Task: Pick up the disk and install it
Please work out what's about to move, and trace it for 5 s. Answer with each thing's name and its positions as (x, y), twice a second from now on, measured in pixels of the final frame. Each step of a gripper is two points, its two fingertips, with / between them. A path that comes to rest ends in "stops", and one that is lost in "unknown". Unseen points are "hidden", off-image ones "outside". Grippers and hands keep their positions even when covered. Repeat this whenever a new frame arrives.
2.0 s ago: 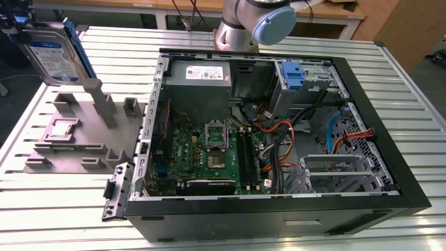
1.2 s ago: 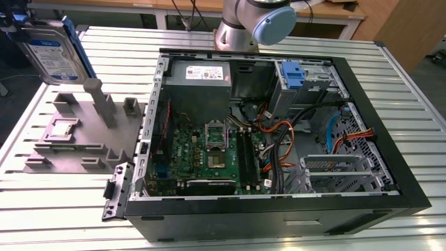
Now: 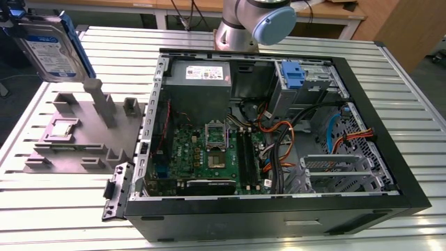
hard disk in blue caddy: (54, 49) (53, 47) (52, 45) (52, 44) (51, 43) (50, 41) (49, 40) (48, 38) (48, 37) stops
gripper: (28, 33)/(21, 41) (27, 31)/(19, 39) (26, 29)/(18, 37) (25, 28)/(17, 36) (24, 26)/(16, 35) (23, 25)/(15, 33) (22, 23)/(14, 31) (21, 22)/(13, 30) (20, 20)/(12, 29) stops

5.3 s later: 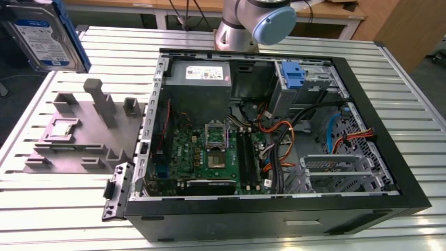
hard disk in blue caddy: (46, 34) (45, 33) (44, 30) (42, 27) (40, 23) (38, 20) (36, 16) (34, 12) (31, 7) stops
gripper: (18, 17)/(10, 25) (17, 15)/(9, 23) (15, 12)/(7, 21) (13, 8)/(4, 16) (10, 3)/(1, 11) outside outside outside outside stops

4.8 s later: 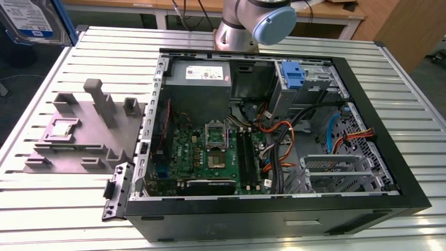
hard disk in blue caddy: (30, 6) (32, 6) (33, 7) (35, 7) (36, 8) (37, 8) (39, 8) (40, 8) (45, 8) stops

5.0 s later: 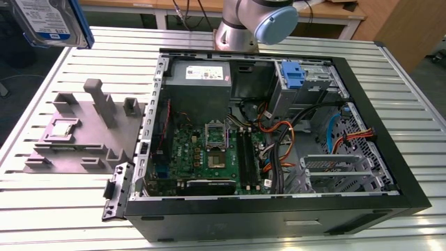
hard disk in blue caddy: (47, 8) (46, 5) (45, 4) (46, 4) (48, 4) (50, 4) (52, 4) stops

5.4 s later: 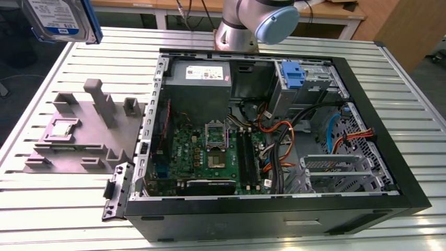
hard disk in blue caddy: (56, 3) (56, 3) (55, 4) (56, 6) (60, 6) (62, 6) (64, 7) (65, 8) (71, 8) (78, 8) (82, 8)

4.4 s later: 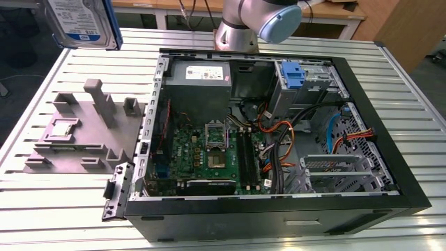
hard disk in blue caddy: (77, 8) (81, 8) (84, 8) (84, 9) (85, 9) (87, 10) (89, 11) (92, 12) (94, 12) (97, 13) (100, 14)

